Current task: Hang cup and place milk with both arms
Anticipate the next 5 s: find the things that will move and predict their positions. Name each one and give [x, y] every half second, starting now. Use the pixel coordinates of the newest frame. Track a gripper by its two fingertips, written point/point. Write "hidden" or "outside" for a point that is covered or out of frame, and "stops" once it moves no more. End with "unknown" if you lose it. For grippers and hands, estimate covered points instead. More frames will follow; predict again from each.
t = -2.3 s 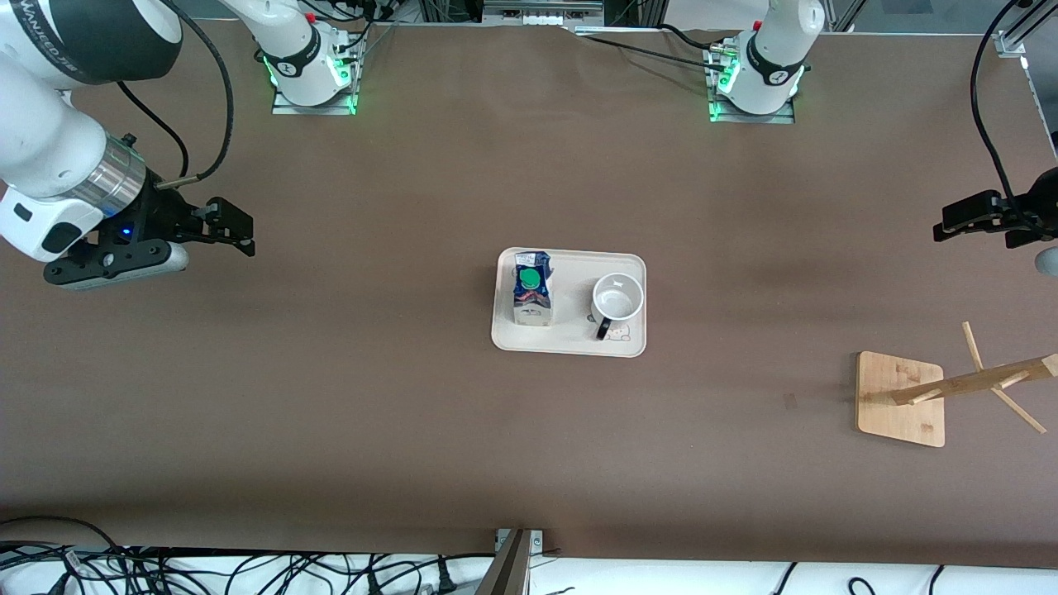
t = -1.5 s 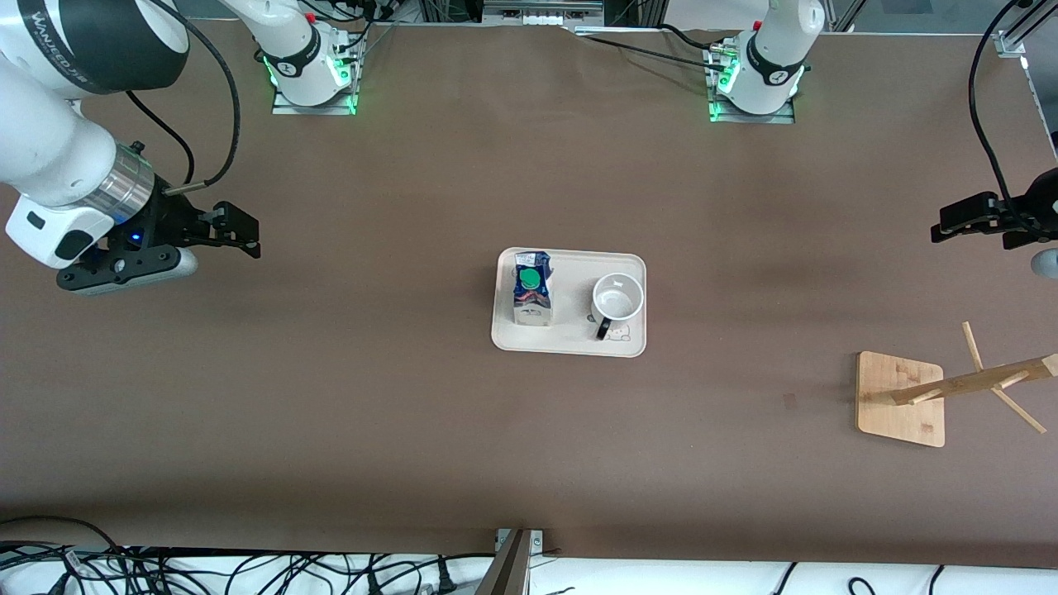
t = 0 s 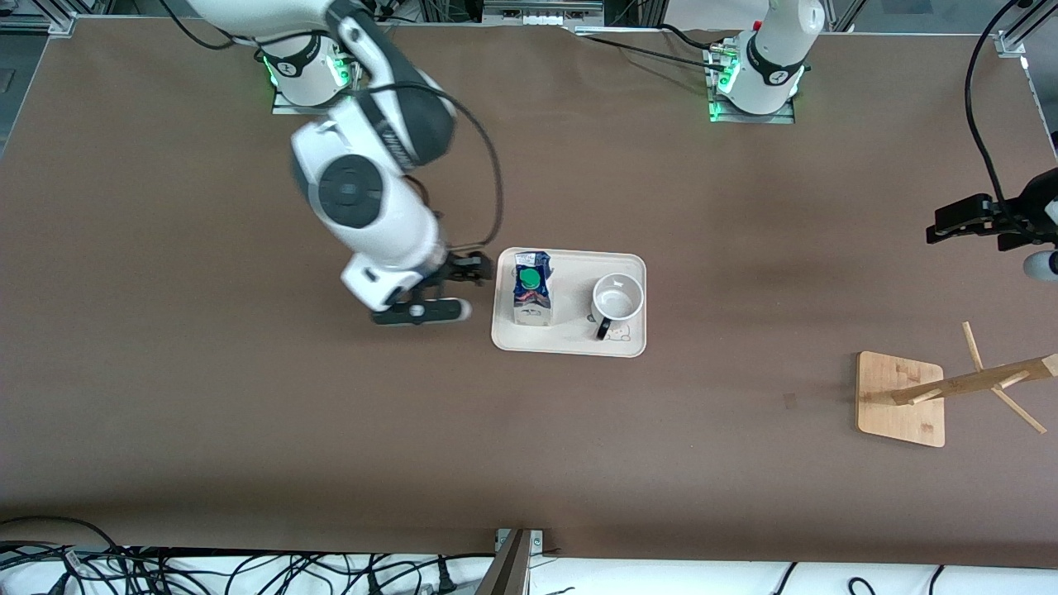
blue and white milk carton: [531, 289] [531, 289] [531, 289] [530, 289] [484, 292] [379, 298] [301, 299] stops
robot's left gripper: [929, 237]/[995, 244] [899, 250]/[963, 261] [898, 245]/[961, 255] [914, 250]/[976, 257] [913, 253]/[974, 260] [865, 246]/[922, 258] [762, 274]/[814, 291] [697, 304]/[744, 322] [637, 296]/[684, 309] [617, 276]/[662, 286] [589, 259]/[634, 267]
robot's right gripper: [426, 285]/[478, 282] [489, 282]/[538, 285] [507, 278]/[556, 283] [517, 283]/[546, 285] [487, 295]/[506, 297] [356, 305]/[376, 302] [278, 301]/[296, 298] [282, 301]/[301, 298] [266, 305]/[306, 298] [233, 289]/[285, 279] [219, 281]/[274, 270]

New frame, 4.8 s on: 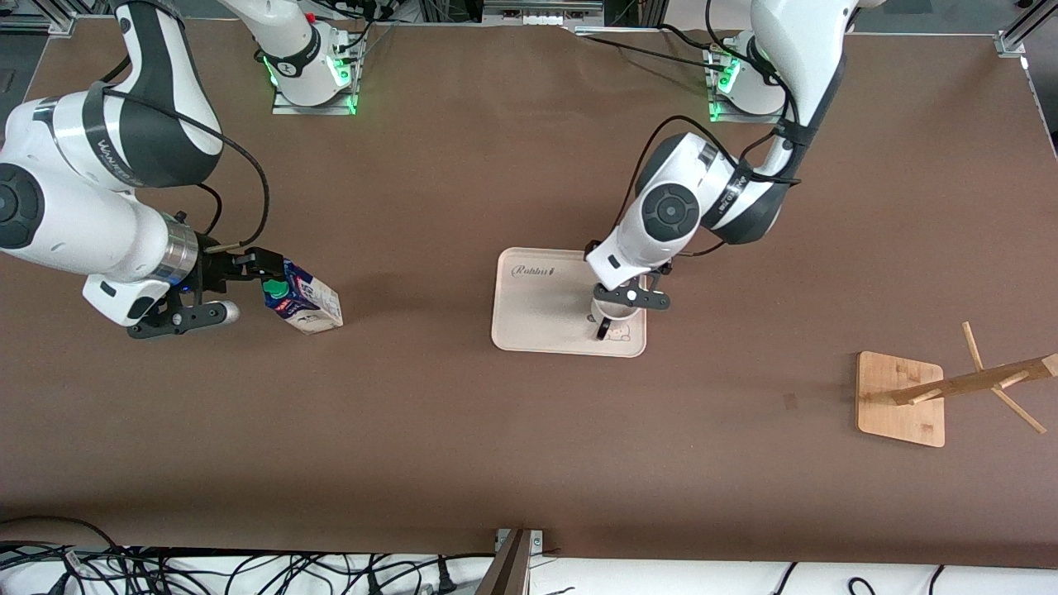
white smiley mug with black handle: [617, 301] [617, 301] [617, 301] [617, 301] [617, 301] [623, 299] [636, 296] [650, 292] [719, 304] [839, 332] [918, 358]
robot's left gripper: [599, 262]/[644, 270] [581, 264]/[625, 275] [565, 261]/[607, 277] [565, 263]/[605, 280] [571, 267]/[612, 285] [580, 273]/[607, 284] [600, 282]/[602, 283] [610, 281]/[613, 282] [696, 296]/[699, 297] [812, 320]/[816, 321] [896, 340]/[900, 340]
robot's right gripper: [227, 287]/[280, 277] [195, 253]/[254, 241] [175, 219]/[240, 205] [144, 231]/[208, 217] [137, 233]/[203, 219] [142, 236]/[207, 222] [143, 236]/[207, 222] [142, 236]/[207, 222] [140, 237]/[204, 223] [132, 238]/[196, 225] [121, 247]/[183, 237]

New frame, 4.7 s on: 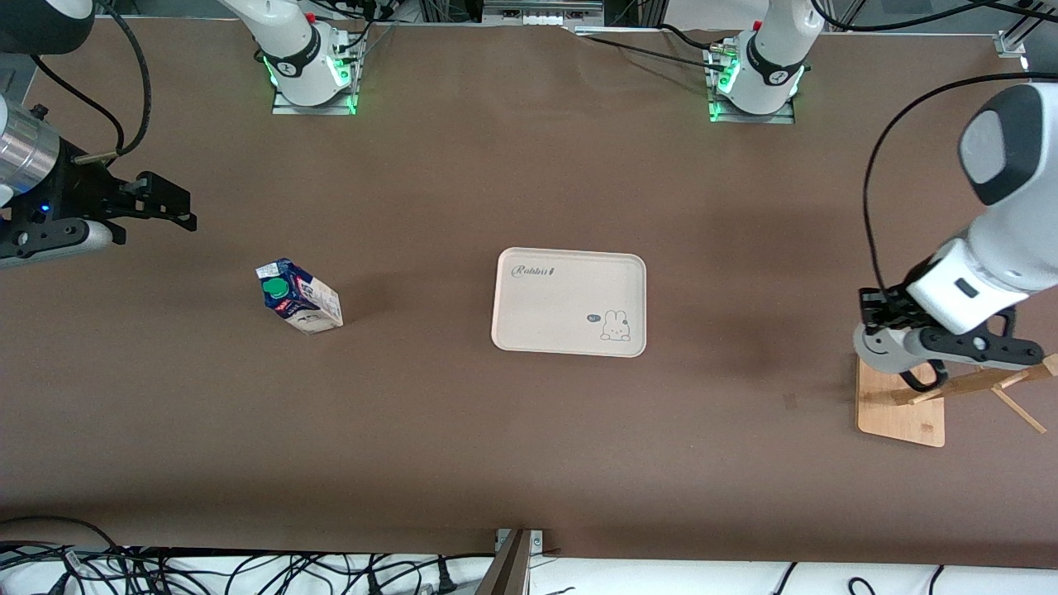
white smiley mug with black handle: [894, 345] [936, 367] [955, 369] [976, 365] [983, 371] [969, 385] stops
robot's left gripper: [868, 330]/[871, 330] [903, 350]/[907, 351] [921, 357]/[924, 358] [946, 353]/[950, 353] [954, 351]/[957, 352] [927, 334]/[960, 339] [938, 288]/[994, 301] [902, 277]/[962, 289] [929, 253]/[999, 265] [904, 243]/[977, 258] [930, 210]/[1001, 224]
robot's right gripper: [128, 239]/[192, 228] [123, 250]/[184, 239] [122, 250]/[184, 239] [122, 250]/[184, 239] [119, 251]/[180, 240] stops

